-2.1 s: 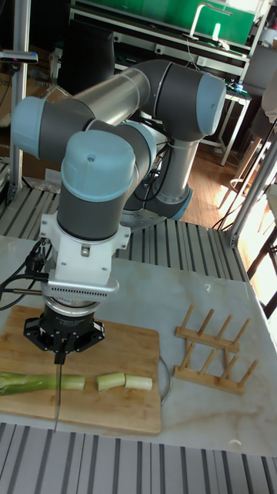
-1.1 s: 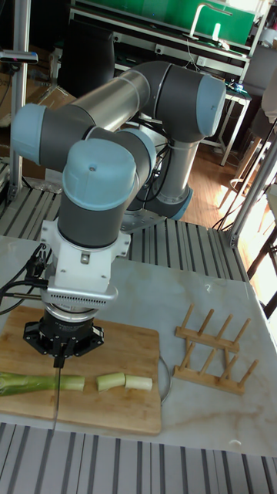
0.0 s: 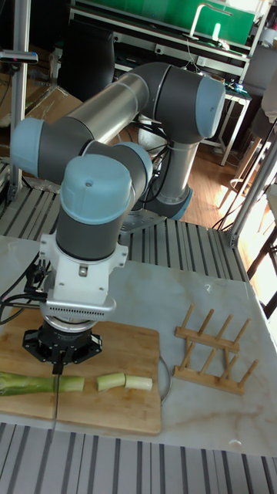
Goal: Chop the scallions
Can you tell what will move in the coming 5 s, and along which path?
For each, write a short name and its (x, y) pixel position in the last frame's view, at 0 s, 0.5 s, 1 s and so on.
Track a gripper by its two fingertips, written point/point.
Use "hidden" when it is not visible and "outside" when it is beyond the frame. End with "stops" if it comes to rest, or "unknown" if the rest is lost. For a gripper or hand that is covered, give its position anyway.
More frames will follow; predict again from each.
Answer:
kitchen knife: (56, 396) (63, 394) (68, 393) (69, 394) (69, 399) (70, 404) (71, 406) (73, 407) (75, 408) (76, 408) (78, 408)
leafy green scallion stalk: (37, 384) (43, 382) (46, 380) (47, 381) (47, 386) (47, 391) (45, 391) (42, 388) (38, 385) (36, 383) (36, 383)
green scallion piece: (71, 384) (77, 380) (81, 378) (82, 378) (83, 382) (83, 386) (84, 386) (86, 384) (88, 382) (89, 380) (90, 378)
pale green scallion piece: (111, 381) (111, 381) (111, 381) (111, 381) (112, 380) (113, 380) (114, 379) (115, 377) (116, 376) (117, 375) (117, 373)
white scallion piece: (138, 383) (138, 383) (138, 383) (139, 383) (139, 381) (140, 380) (141, 379) (142, 377) (143, 376) (143, 375) (143, 373)
black two-finger gripper: (55, 371)/(61, 372) (61, 369)/(67, 370) (65, 369)/(71, 369) (65, 370)/(71, 370) (66, 374)/(72, 375) (66, 379)/(72, 379) (66, 381)/(73, 381) (68, 382)/(74, 382) (69, 383)/(76, 383) (71, 383)/(78, 383) (73, 381)/(79, 382)

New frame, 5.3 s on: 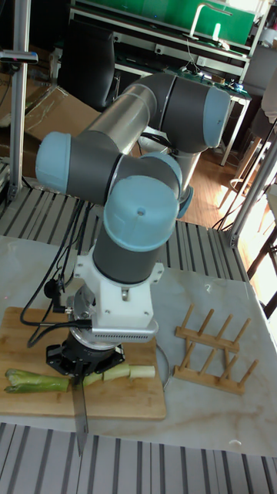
kitchen knife: (79, 407) (79, 395) (80, 383) (72, 376) (66, 373) (58, 374) (48, 377) (46, 379) (44, 382) (42, 384) (42, 387)
black two-finger gripper: (74, 381)/(80, 381) (75, 369)/(81, 369) (76, 357)/(83, 357) (69, 350)/(76, 350) (63, 348)/(70, 348) (57, 349)/(63, 349) (46, 352)/(53, 352) (44, 354)/(51, 355) (41, 357)/(48, 357) (40, 359)/(47, 360) (40, 361)/(46, 362)

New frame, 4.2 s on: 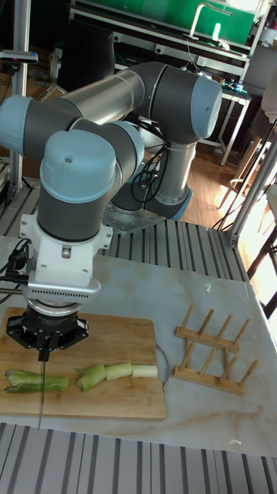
kitchen knife: (42, 383) (42, 385) (42, 388) (42, 390) (42, 391) stops
black two-finger gripper: (40, 358)/(47, 358) (40, 360)/(47, 360) (40, 362)/(46, 363) (40, 364)/(46, 365) (40, 365)/(46, 365) (39, 366)/(46, 366) stops

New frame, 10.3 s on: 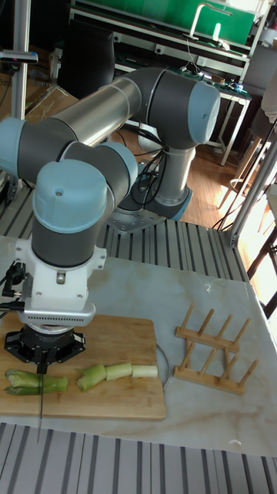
kitchen knife: (41, 396) (44, 395) (47, 395) (49, 394) (49, 393) (50, 392) (49, 393) (48, 394) (49, 394) (50, 394) (51, 387)
leafy green scallion stalk: (35, 383) (38, 382) (41, 381) (43, 381) (43, 380) (44, 379) (44, 379) (44, 380) (44, 380) (44, 380) (45, 373)
black two-finger gripper: (39, 371)/(45, 371) (41, 370)/(48, 371) (44, 370)/(51, 370) (46, 369)/(53, 370) (47, 368)/(53, 368) (47, 367)/(54, 368) (46, 368)/(53, 369) (46, 369)/(52, 369) (47, 369)/(53, 370) (47, 369)/(54, 370) (48, 362)/(55, 362)

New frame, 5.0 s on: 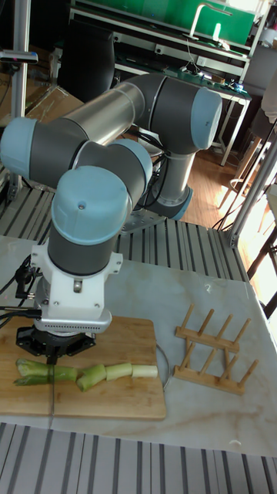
kitchen knife: (51, 387) (57, 390) (57, 394) (56, 395) (55, 395) (54, 395) (55, 394) (58, 393) (61, 392) (62, 388) (64, 384)
leafy green scallion stalk: (45, 373) (51, 376) (51, 376) (51, 376) (50, 377) (49, 377) (51, 377) (54, 377) (57, 377) stops
green scallion piece: (92, 377) (95, 379) (96, 379) (96, 379) (96, 379) (96, 379) (98, 379) (101, 378) (103, 377) stops
pale green scallion piece: (119, 371) (121, 371) (122, 371) (122, 371) (122, 371) (122, 371) (124, 370) (126, 369) (129, 368) stops
white scallion piece: (145, 371) (147, 371) (147, 371) (148, 371) (148, 371) (148, 371) (149, 371) (152, 371) (155, 370) stops
black two-finger gripper: (48, 362)/(55, 362) (54, 365)/(61, 365) (54, 369)/(60, 369) (53, 370)/(60, 370) (52, 370)/(59, 370) (51, 370)/(58, 370) (52, 369)/(59, 369) (55, 368)/(62, 368) (58, 367)/(64, 367) (59, 363)/(66, 363) (61, 359)/(67, 359)

